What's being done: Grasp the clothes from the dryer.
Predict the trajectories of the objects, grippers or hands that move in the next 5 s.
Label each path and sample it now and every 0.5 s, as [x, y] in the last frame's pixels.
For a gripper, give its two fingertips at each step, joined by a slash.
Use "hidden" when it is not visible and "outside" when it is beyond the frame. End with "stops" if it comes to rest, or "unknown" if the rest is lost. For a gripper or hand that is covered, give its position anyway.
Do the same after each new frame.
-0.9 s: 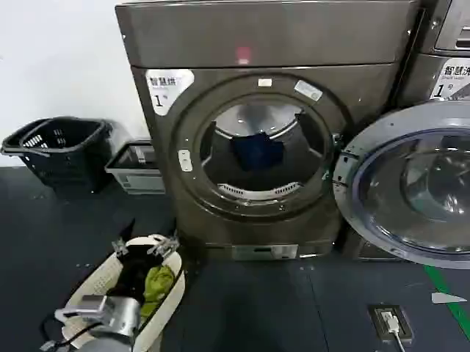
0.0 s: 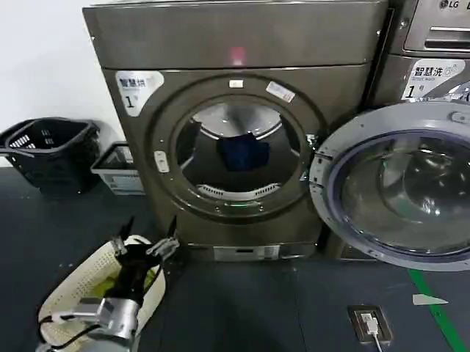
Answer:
dark blue garment: [243, 153] [233, 153] [223, 153] [217, 153] [219, 157] [216, 164] [212, 171] [209, 180] hidden hidden hidden
robot's left gripper: [139, 220]/[171, 220] [140, 221]/[172, 221] [140, 221]/[172, 221] [142, 219]/[174, 219] [145, 217]/[176, 217] stops

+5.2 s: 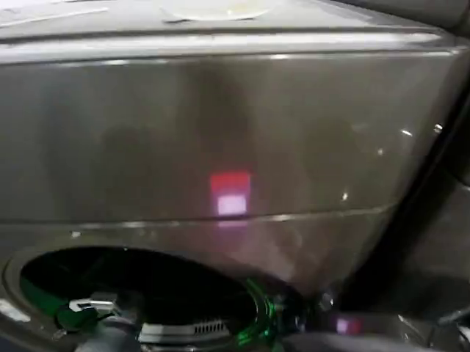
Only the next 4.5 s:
robot's left gripper: [146, 215]/[177, 216] [157, 183]/[184, 184] [189, 168]/[209, 175] [216, 189]/[224, 206] [200, 201]/[203, 218] [196, 209]/[200, 226] [197, 223]/[197, 223] [207, 204]/[207, 204] [220, 169]/[220, 169] [173, 170]/[173, 170]

